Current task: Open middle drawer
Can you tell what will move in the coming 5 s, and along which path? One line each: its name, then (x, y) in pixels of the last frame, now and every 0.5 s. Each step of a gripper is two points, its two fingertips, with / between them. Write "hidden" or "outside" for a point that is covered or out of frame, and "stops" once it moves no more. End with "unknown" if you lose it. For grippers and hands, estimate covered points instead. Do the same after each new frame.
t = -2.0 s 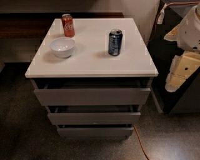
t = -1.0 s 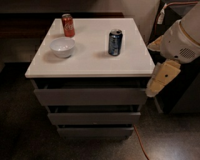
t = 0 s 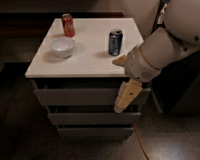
robot gripper: (112, 62)/(117, 111) (103, 69)/(110, 117) (93, 75)/(102, 123) (93, 81)/(101, 129) (92, 87)/(101, 134) (92, 94)/(102, 140) (94, 105)/(106, 148) (98, 106)/(108, 147) (102, 108)/(111, 146) (106, 109)/(114, 145) (111, 109)/(116, 143)

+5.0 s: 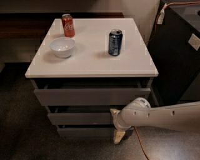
robot gripper: (111, 109)/(116, 143) (113, 109)/(117, 140) (115, 108)/(117, 136) (116, 108)/(116, 129) (115, 112)/(115, 120) (114, 114)/(115, 121) (114, 116)/(114, 123) stops

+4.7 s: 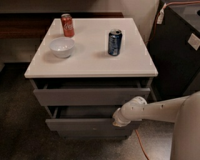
gray drawer: (93, 118) (93, 118) (94, 118) (94, 119) (94, 119) (94, 119) (94, 120) (93, 122) stops
robot gripper: (113, 117)/(114, 124) (113, 117)/(114, 124) (112, 114)/(114, 128) (112, 111)/(114, 134) (112, 112)/(114, 133) (112, 116)/(113, 129) (112, 120)/(113, 130) (112, 123)/(112, 132) stops

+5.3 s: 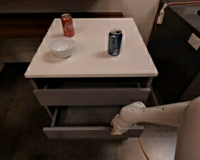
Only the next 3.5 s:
gray drawer: (93, 122) (94, 124) (94, 126) (94, 127) (93, 128) (93, 130) (93, 132) (93, 132)
robot gripper: (111, 124)/(112, 133) (110, 127)/(111, 137) (109, 130)/(111, 140) (109, 133)/(111, 143) (109, 136)/(111, 147) (110, 139)/(111, 152) (110, 142)/(112, 157) (110, 137)/(116, 159)

